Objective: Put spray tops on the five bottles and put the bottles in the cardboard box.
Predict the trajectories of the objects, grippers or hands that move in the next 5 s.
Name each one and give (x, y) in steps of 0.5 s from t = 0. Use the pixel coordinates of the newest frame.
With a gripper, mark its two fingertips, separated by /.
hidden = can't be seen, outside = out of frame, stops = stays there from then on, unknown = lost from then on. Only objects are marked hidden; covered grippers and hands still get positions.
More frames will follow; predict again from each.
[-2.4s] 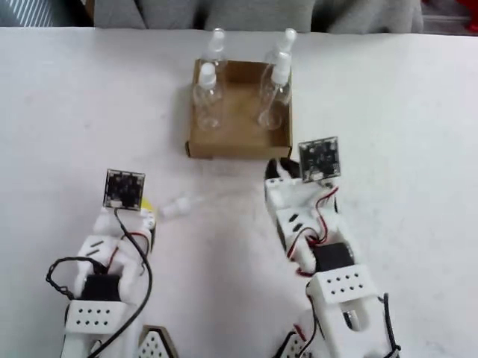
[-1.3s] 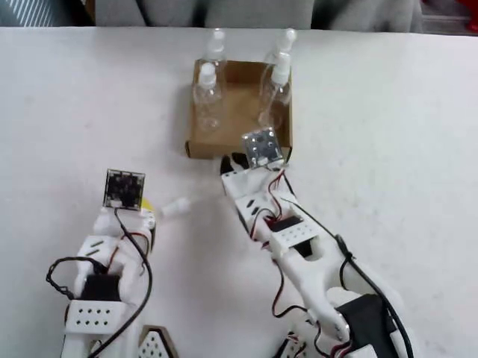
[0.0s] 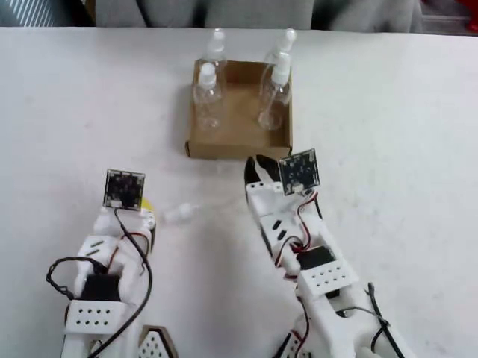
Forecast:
clear plastic bottle: (258, 178) (257, 175) (257, 172) (261, 182) (262, 176) (263, 173) (272, 203) (275, 220) stops
white spray top with tube: (193, 210) (193, 210) (193, 210) (194, 213) (193, 210) (193, 209) (197, 230) (197, 233) (197, 233) (197, 233) hidden
left gripper: (134, 195)/(142, 197) (134, 195)/(142, 197) (134, 195)/(142, 197) (134, 195)/(142, 197) (134, 195)/(142, 197) (134, 195)/(142, 197) (134, 195)/(142, 197) (134, 195)/(142, 197) (142, 185)/(152, 192) (185, 185)/(207, 218) (230, 192)/(243, 227)
right gripper: (250, 157)/(258, 155) (249, 153)/(256, 152) (249, 152)/(255, 150) (254, 165)/(261, 164) (257, 155)/(263, 154) (259, 151)/(265, 150) (267, 187)/(276, 186) (305, 201)/(314, 202) (362, 209)/(369, 209) (411, 236)/(418, 235) (430, 251)/(436, 252)

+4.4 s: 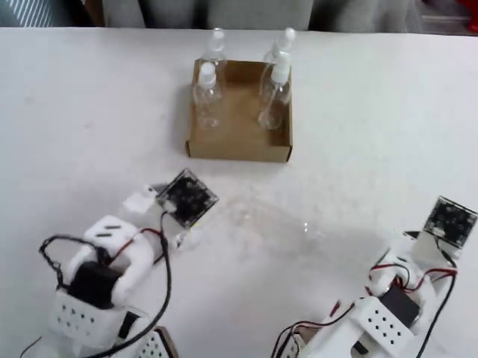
clear plastic bottle: (275, 222) (275, 222) (275, 222) (276, 219) (277, 216) (265, 204) (232, 179) (192, 192) (153, 205) (114, 218) (132, 224)
left gripper: (176, 183)/(200, 216) (221, 190)/(236, 226) (266, 197)/(271, 235) (288, 201)/(290, 237) (296, 202)/(299, 234) (286, 191)/(292, 219) (250, 160)/(263, 186) (201, 174)/(220, 192) (152, 188)/(178, 197) (103, 201)/(135, 203) (127, 207)/(159, 215)
right gripper: (407, 233)/(415, 232) (426, 248)/(432, 249) (445, 264)/(450, 266) (453, 270)/(457, 273) (453, 270)/(457, 273) (451, 268)/(456, 271) (448, 264)/(453, 267) (403, 249)/(408, 250) (357, 234)/(363, 234) (312, 219)/(318, 217) (313, 219)/(319, 217)

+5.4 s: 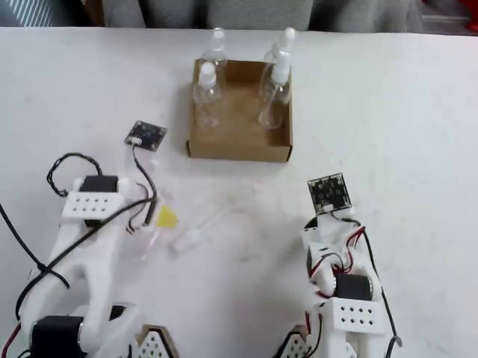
clear plastic bottle: (146, 230) (146, 230) (146, 230) (146, 230) (143, 228) (130, 220) (105, 210) (99, 208) stops
left gripper: (146, 212)/(178, 225) (144, 208)/(177, 224) (143, 207)/(175, 224) (144, 211)/(176, 228) (145, 209)/(175, 224) (128, 202)/(159, 210) (96, 193)/(128, 190) (88, 191)/(119, 187) stops
right gripper: (313, 219)/(319, 216) (313, 219)/(319, 216) (313, 219)/(319, 216) (313, 219)/(319, 216) (313, 219)/(319, 216) (313, 219)/(319, 216) (288, 216)/(294, 213) (234, 253)/(238, 244) (202, 268)/(203, 251) (190, 261)/(187, 244) (188, 248)/(181, 234)

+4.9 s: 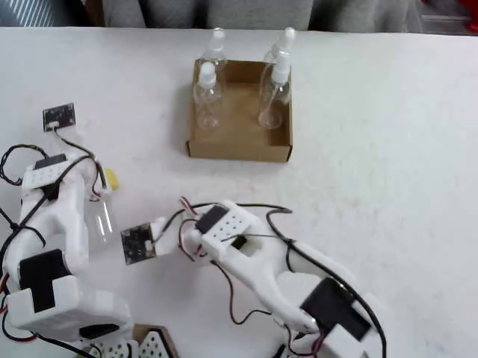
clear plastic bottle: (99, 207) (99, 207) (99, 204) (99, 204) (115, 192) (147, 189) (190, 192) (194, 196) stops
white spray top with tube: hidden hidden hidden hidden (305, 160) (307, 152) (310, 137) (250, 92) (208, 90) (204, 97) (209, 104)
left gripper: (87, 189)/(118, 185) (87, 189)/(118, 185) (87, 188)/(117, 183) (87, 187)/(116, 183) (99, 166)/(131, 164) (137, 162)/(170, 167) (190, 169)/(225, 183) (191, 173)/(226, 188) (191, 176)/(226, 194) stops
right gripper: (188, 248)/(181, 234) (187, 246)/(181, 235) (200, 211)/(200, 198) (258, 166)/(273, 162) (282, 154)/(300, 155) (294, 141)/(315, 145) (300, 128)/(321, 133) (232, 82)/(261, 85) (188, 80)/(218, 75) (185, 88)/(215, 82) (191, 95)/(220, 91)

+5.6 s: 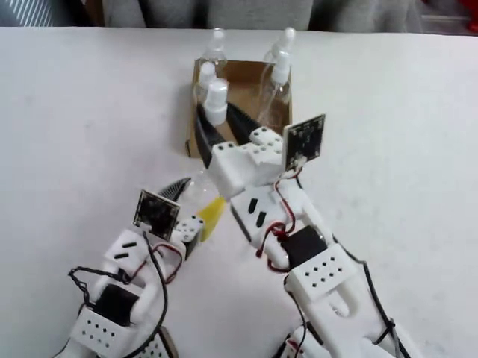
white spray top with tube: (214, 112) (212, 133) (210, 155) (208, 172) (205, 173) (207, 173) (207, 171) (206, 172) (206, 172) (203, 172) (201, 172)
right gripper: (199, 103)/(226, 102) (195, 117)/(218, 120) (191, 131)/(210, 138) (187, 146)/(204, 154) (187, 162)/(211, 160) (189, 166)/(219, 162) (190, 167)/(227, 159) (189, 161)/(246, 151) (253, 125)/(299, 126) (237, 135)/(264, 135) (220, 145)/(229, 144)

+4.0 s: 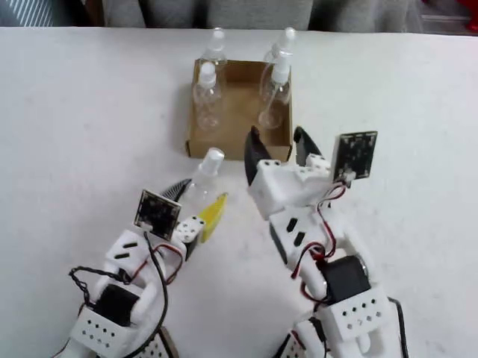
clear plastic bottle: (196, 199) (195, 199) (194, 200) (197, 195) (202, 189) (199, 149) (220, 116) (252, 86) (260, 107) (268, 111) (273, 111)
white spray top with tube: (206, 172) (203, 172) (201, 172) (203, 169) (207, 165) (197, 125) (216, 89) (248, 55) (260, 80) (269, 85) (274, 86)
left gripper: (192, 177)/(227, 193) (191, 177)/(226, 195) (190, 177)/(224, 197) (192, 172)/(228, 190) (196, 165)/(232, 181) (185, 118)/(234, 135) (203, 86)/(252, 99) (235, 61)/(279, 69) (250, 80)/(287, 90) (258, 83)/(293, 95) (262, 84)/(296, 96)
right gripper: (253, 125)/(299, 126) (237, 135)/(264, 135) (220, 145)/(229, 144) (268, 153)/(274, 152) (333, 160)/(338, 159) (339, 166)/(344, 165) (340, 170)/(346, 169) (338, 174)/(345, 173) (338, 175)/(345, 175) stops

